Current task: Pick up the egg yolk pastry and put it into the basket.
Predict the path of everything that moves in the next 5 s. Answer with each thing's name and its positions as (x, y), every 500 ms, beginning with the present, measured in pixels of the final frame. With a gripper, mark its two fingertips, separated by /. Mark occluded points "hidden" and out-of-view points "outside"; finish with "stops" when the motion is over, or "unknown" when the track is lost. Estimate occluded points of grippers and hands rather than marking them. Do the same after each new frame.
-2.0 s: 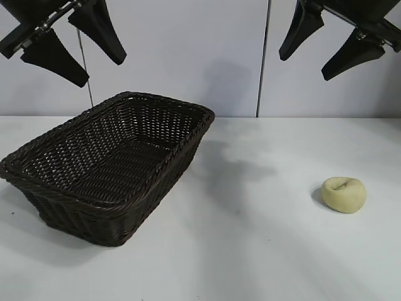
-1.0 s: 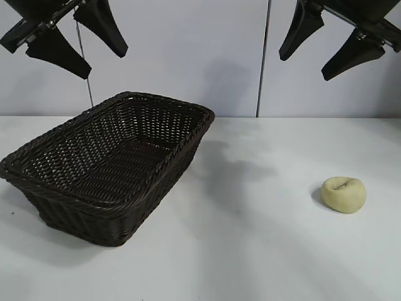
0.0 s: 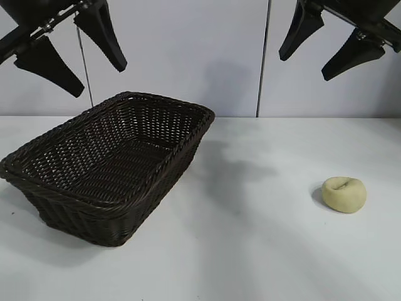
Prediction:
dark wicker basket: (108, 167) (108, 167) (108, 167) (108, 167) (108, 167) (109, 167) (131, 170) (151, 159) (156, 147) (169, 147) (174, 178)
robot's left gripper: (96, 100)/(125, 83) (57, 148)/(94, 131) (39, 191)/(74, 162) (14, 202)/(48, 173) (25, 222)/(58, 195) (45, 231)/(63, 215) (53, 227)/(59, 221) (68, 176)/(75, 172) (63, 150)/(71, 147) (92, 145)/(98, 143) (102, 175)/(108, 173)

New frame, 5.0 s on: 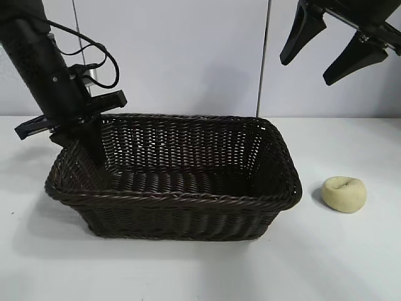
robot's left gripper: (102, 173)/(108, 172) (100, 177)/(119, 171) (82, 171)/(116, 163) (69, 110)/(106, 98) (82, 67)/(118, 43) (85, 101)/(120, 80) stops
robot's right gripper: (287, 74)/(316, 87) (287, 74)/(316, 87) (287, 73)/(316, 87) (287, 74)/(316, 87) (287, 74)/(316, 87) (287, 74)/(316, 87) (287, 74)/(316, 87) (314, 91)/(346, 99) (332, 147)/(365, 151) (326, 192)/(357, 196) (342, 197)/(355, 198)

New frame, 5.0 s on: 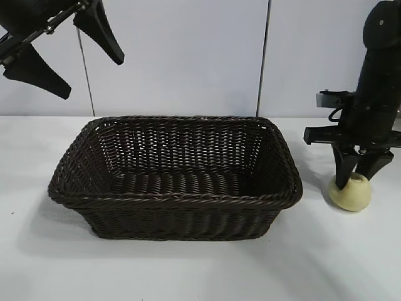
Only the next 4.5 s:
pale yellow egg yolk pastry: (350, 192) (353, 163) (341, 98) (294, 97) (215, 112) (194, 154) (192, 191) stops
robot's right gripper: (342, 197)/(355, 198) (348, 175)/(354, 176) (333, 105)/(339, 106) (284, 101)/(290, 103) (209, 115)/(215, 116) (186, 155)/(193, 157) (176, 159)/(206, 165) (228, 110)/(257, 120) (289, 87)/(320, 99) (292, 90)/(324, 102)

